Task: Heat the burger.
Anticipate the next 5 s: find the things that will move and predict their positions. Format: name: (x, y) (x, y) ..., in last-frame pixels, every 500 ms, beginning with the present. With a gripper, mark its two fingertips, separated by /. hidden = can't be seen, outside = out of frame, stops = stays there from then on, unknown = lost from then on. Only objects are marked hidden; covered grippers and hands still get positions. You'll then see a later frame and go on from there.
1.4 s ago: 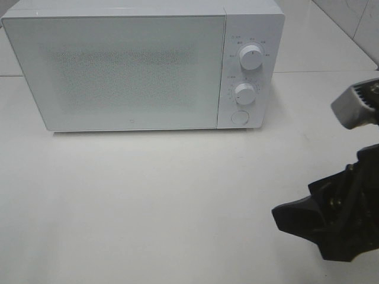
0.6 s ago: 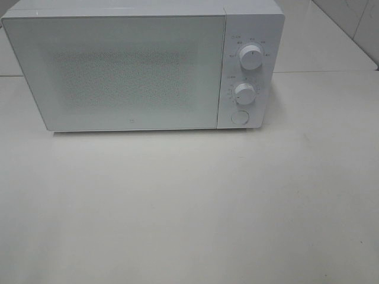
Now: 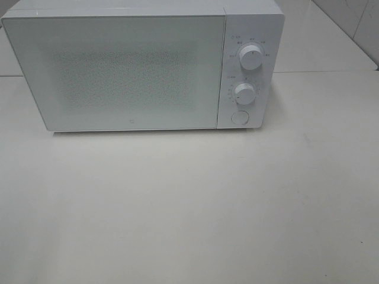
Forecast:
black robot gripper: outside outside outside outside (370, 74)/(376, 74) (352, 80)/(360, 80) (313, 97)/(321, 96) (269, 116)/(276, 116) (248, 123)/(254, 124) (245, 124)/(249, 124) (249, 126)/(249, 122)

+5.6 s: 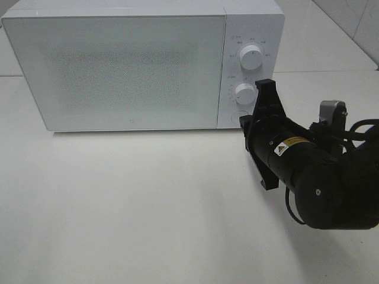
white microwave door: (121, 73) (121, 73) (121, 73) (121, 73) (121, 73) (121, 73) (121, 73) (121, 73) (117, 90) (78, 121) (39, 145)
black robot gripper: (243, 122)/(243, 118) (237, 124)/(237, 119) (236, 124)/(236, 119) (238, 121)/(238, 117) (239, 120)/(239, 115) (239, 119)/(239, 115) (238, 119)/(238, 115) stops

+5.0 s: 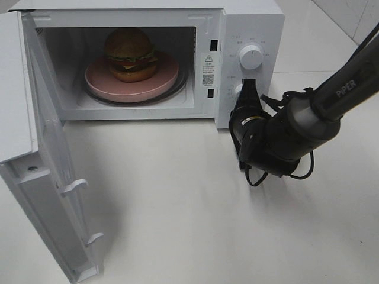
black robot gripper: (236, 117)/(236, 113) (235, 128)/(236, 124) (234, 139)/(236, 135) (235, 151)/(238, 146) (241, 162)/(244, 158) (246, 155)/(252, 144) (237, 138)/(240, 112) (205, 127)/(202, 92) (177, 118)/(175, 86) (157, 115)/(154, 85) (147, 115)/(145, 86)

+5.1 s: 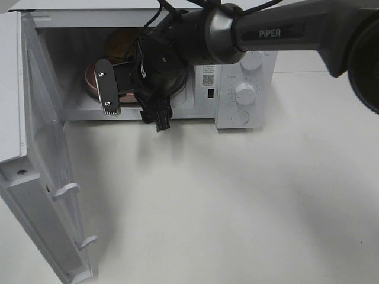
pink plate: (132, 77) (132, 77) (133, 79) (135, 82) (138, 85) (139, 89) (140, 94) (149, 102) (170, 108) (203, 115) (242, 124)
burger: (130, 55) (131, 55) (132, 56) (134, 58) (136, 61) (138, 64) (138, 67) (146, 74) (166, 77) (200, 80) (240, 86)
black robot gripper: (146, 115)/(144, 86) (140, 111)/(140, 89) (140, 103)/(140, 96) (143, 107)/(143, 100) (146, 110)/(146, 105) (152, 114)/(152, 109) (159, 118)/(159, 113) (175, 127)/(175, 122) (202, 133)/(202, 128) (242, 142)/(243, 135) (290, 154)/(290, 148)

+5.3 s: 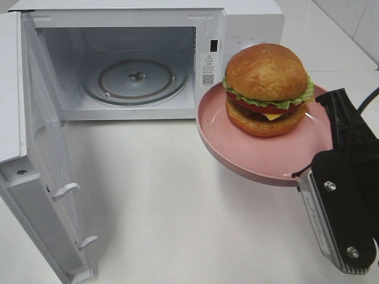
pink plate: (268, 131) (323, 137) (369, 135) (378, 130) hidden hidden hidden hidden (378, 207) stops
burger: (267, 90) (321, 97) (368, 97) hidden hidden hidden hidden hidden hidden hidden hidden
black robot gripper: (321, 163)/(322, 156) (370, 170)/(371, 163) (378, 168)/(378, 161) (378, 163)/(378, 156) (378, 189)/(378, 183) (378, 198)/(378, 192) (378, 210)/(378, 205) (374, 224)/(378, 219) (353, 219)/(378, 206) (360, 192)/(378, 180) outside

